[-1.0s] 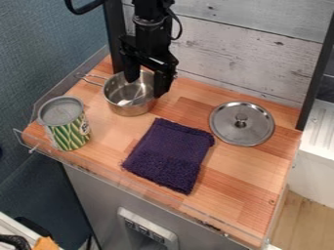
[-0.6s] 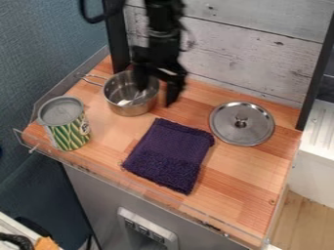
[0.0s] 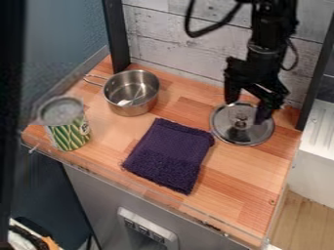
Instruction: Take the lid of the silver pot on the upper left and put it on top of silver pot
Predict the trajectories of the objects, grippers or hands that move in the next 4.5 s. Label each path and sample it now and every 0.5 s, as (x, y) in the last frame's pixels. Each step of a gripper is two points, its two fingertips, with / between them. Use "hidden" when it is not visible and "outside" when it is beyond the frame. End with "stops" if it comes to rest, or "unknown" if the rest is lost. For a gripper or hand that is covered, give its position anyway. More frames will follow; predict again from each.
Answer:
silver pot lid: (242, 123) (242, 123) (242, 123) (231, 99) (173, 90) (138, 85) (129, 86) stops
black robot gripper: (230, 103)/(259, 124) (228, 118)/(250, 132) (233, 123)/(243, 128) (222, 98)/(232, 103) (164, 88)/(174, 91) (131, 84)/(139, 87) (121, 86)/(130, 88) (117, 71)/(139, 76) (113, 61)/(142, 69) (110, 57)/(141, 66)

